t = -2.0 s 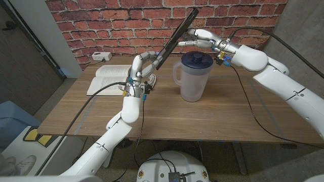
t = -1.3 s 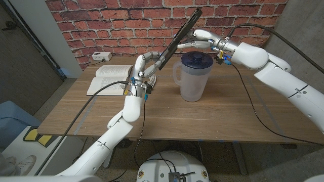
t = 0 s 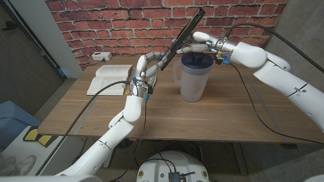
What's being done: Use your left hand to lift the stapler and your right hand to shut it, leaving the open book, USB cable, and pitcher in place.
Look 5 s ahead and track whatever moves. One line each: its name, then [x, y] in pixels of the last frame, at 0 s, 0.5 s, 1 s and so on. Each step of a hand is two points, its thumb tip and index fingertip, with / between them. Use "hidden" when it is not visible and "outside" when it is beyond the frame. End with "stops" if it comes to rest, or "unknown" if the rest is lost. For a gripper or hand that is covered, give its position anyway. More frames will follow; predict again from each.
black stapler: [182, 39] [181, 39] [182, 40] [182, 40] [182, 40] [182, 40] [183, 40] [184, 41] [185, 41] [187, 41] [190, 40]
left robot hand: [166, 58]/[165, 55] [165, 59]/[164, 56] [165, 59]/[164, 56] [165, 59]/[164, 56] [165, 59]/[164, 56] [165, 58]/[164, 55] [165, 58]/[164, 55] [165, 57]/[164, 54] [165, 57]/[164, 53] [164, 57]/[162, 50] [162, 56]/[155, 46]
right robot hand: [177, 52]/[173, 41] [176, 52]/[175, 42] [175, 53]/[175, 43] [174, 53]/[176, 44] [174, 54]/[176, 44] [174, 54]/[176, 44] [175, 53]/[177, 44] [176, 53]/[178, 44] [177, 53]/[178, 43] [178, 53]/[179, 43] [181, 51]/[182, 41]

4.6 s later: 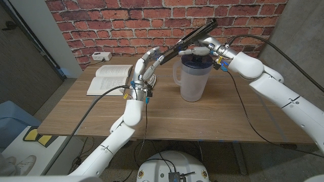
black stapler: [188, 41] [191, 40] [194, 39] [194, 40] [194, 40] [195, 40] [195, 40] [194, 40] [193, 42] [192, 42] [190, 43]
left robot hand: [163, 57]/[158, 48] [162, 56]/[154, 45] [160, 56]/[151, 43] [156, 53]/[148, 41] [153, 51]/[143, 39] [151, 49]/[140, 37] [153, 48]/[141, 34] [156, 46]/[143, 31] [161, 41]/[147, 24] [164, 34]/[151, 17] [168, 29]/[157, 9]
right robot hand: [179, 53]/[180, 42] [181, 50]/[182, 40] [183, 48]/[184, 39] [184, 48]/[185, 38] [184, 48]/[185, 38] [185, 47]/[186, 37] [185, 48]/[186, 37] [184, 49]/[184, 38] [183, 50]/[183, 40] [181, 51]/[181, 41] [180, 52]/[180, 42]

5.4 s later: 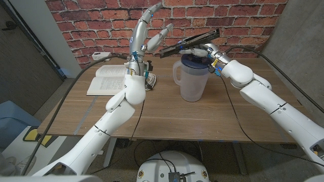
left robot hand: [172, 24]/[162, 3] [178, 24]/[169, 2] [183, 25]/[177, 3] [187, 26]/[185, 8] [189, 28]/[186, 8] [191, 30]/[188, 9] [194, 32]/[190, 11] [197, 35]/[194, 13] [200, 37]/[197, 15] [201, 39]/[200, 16] [203, 40]/[202, 17]

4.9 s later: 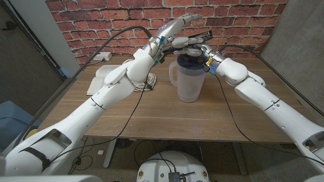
left robot hand: [203, 39]/[202, 16] [205, 41]/[205, 18] [205, 41]/[204, 20] [205, 41]/[204, 20] [204, 40]/[202, 21] [202, 37]/[200, 23] [201, 33]/[198, 24] [201, 32]/[198, 23] [200, 31]/[197, 22] [199, 29]/[196, 21] [198, 28]/[195, 19]

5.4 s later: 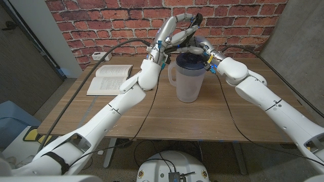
left robot hand: [197, 27]/[194, 18] [197, 27]/[193, 18] [196, 27]/[192, 18] [194, 27]/[189, 18] [192, 28]/[186, 19] [190, 28]/[183, 20] [189, 29]/[181, 21] [185, 31]/[178, 22] [181, 33]/[174, 25] [178, 35]/[171, 27] [175, 36]/[168, 29]
right robot hand: [177, 50]/[179, 41] [179, 49]/[181, 41] [182, 48]/[183, 40] [184, 47]/[185, 39] [185, 46]/[186, 37] stops

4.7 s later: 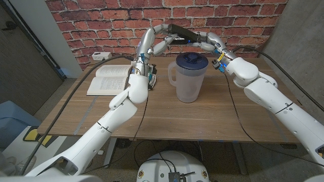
black stapler: [182, 36] [182, 36] [182, 36] [182, 36] [182, 35] [181, 35] [180, 33] [177, 32] [175, 31] stops
left robot hand: [177, 35]/[170, 28] [171, 34]/[166, 28] [165, 32]/[161, 25] [162, 32]/[155, 23] [158, 32]/[152, 23] [154, 33]/[145, 22] [151, 33]/[139, 24] [150, 34]/[139, 28] [149, 35]/[139, 32] [149, 34]/[142, 34] [150, 34]/[146, 36]
right robot hand: [187, 44]/[188, 36] [188, 44]/[188, 35] [189, 43]/[189, 35] [188, 43]/[189, 35] [188, 42]/[188, 34] [188, 42]/[188, 34] [187, 40]/[187, 32] [184, 39]/[185, 31] [182, 38]/[183, 30] stops

